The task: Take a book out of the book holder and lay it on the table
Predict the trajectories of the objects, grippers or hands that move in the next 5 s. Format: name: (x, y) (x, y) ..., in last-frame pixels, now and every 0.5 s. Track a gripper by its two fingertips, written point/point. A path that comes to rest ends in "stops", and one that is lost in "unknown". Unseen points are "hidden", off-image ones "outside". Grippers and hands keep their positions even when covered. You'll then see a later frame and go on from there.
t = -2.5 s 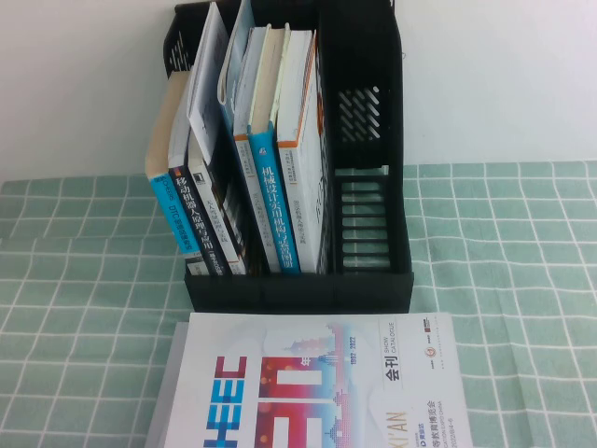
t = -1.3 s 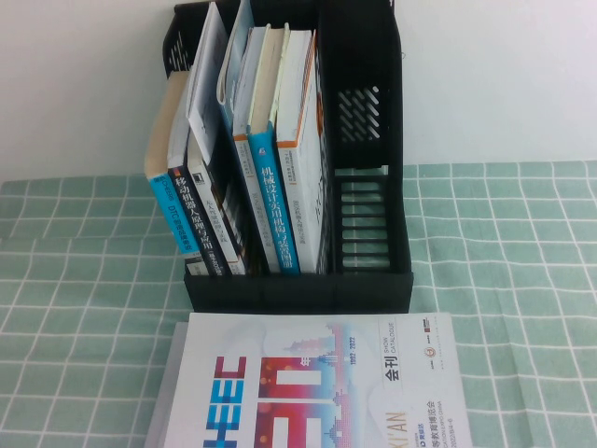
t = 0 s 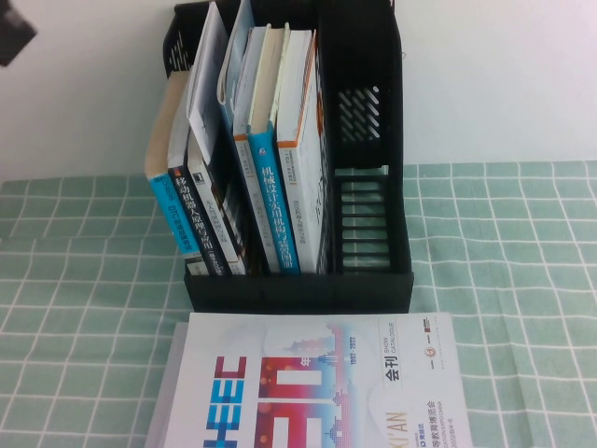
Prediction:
white and orange ROS book: (304, 152) (304, 152) (304, 152) (301, 151) (301, 151) (308, 150) (316, 148) (320, 146) (352, 113) (354, 160) (347, 230)
robot's left gripper: outside (331, 76)/(331, 76) (316, 122)/(316, 122) (301, 124)/(301, 124) (302, 123)/(302, 123) (300, 113)/(300, 113) (297, 107)/(297, 107) (297, 106)/(297, 106) (276, 60)/(276, 60) outside outside
robot's right gripper: outside outside (500, 182)/(500, 182) (359, 189)/(381, 162) (289, 183)/(313, 155) (287, 177)/(312, 151) (313, 203)/(337, 182) (316, 195)/(331, 184) (370, 134)/(389, 124) (445, 11)/outside (443, 7)/outside

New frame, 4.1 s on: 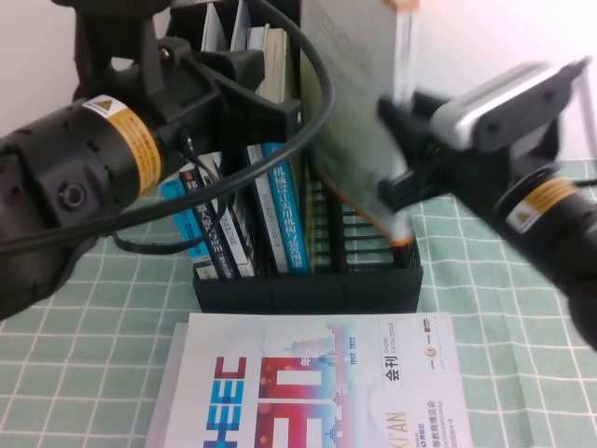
white and orange ROS book: (360, 105) (353, 174) (345, 244) (338, 314) (320, 306) (318, 295) (314, 298) (302, 328) (289, 357) (289, 380) (297, 399)
robot's left gripper: (270, 51)/(270, 51) outside outside outside (69, 274)/(69, 274) (86, 278)/(86, 278) (90, 276)/(90, 276) (100, 277)/(100, 277) (125, 285)/(125, 285) (127, 286)/(127, 286) (47, 253)/(47, 253)
robot's right gripper: (390, 95)/(407, 86) outside (417, 52)/(436, 24) (297, 260)/(299, 235) (262, 245)/(261, 222) (276, 262)/(272, 241) (253, 259)/(249, 239) (216, 309)/(214, 287) (240, 389)/(238, 366) (253, 437)/(254, 379) (262, 293)/(265, 265)

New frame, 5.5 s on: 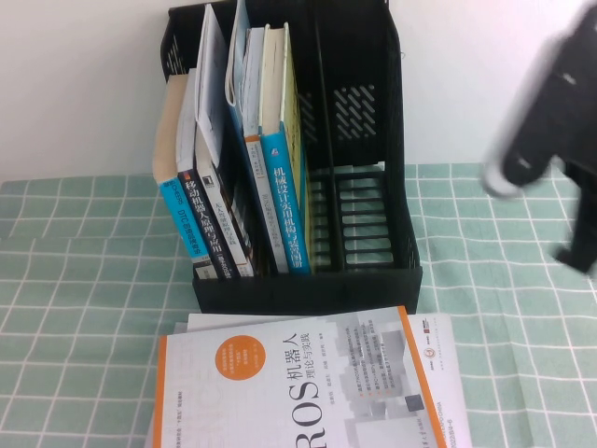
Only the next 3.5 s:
robot's right gripper: (564, 151)/(564, 151) outside outside outside outside outside outside outside

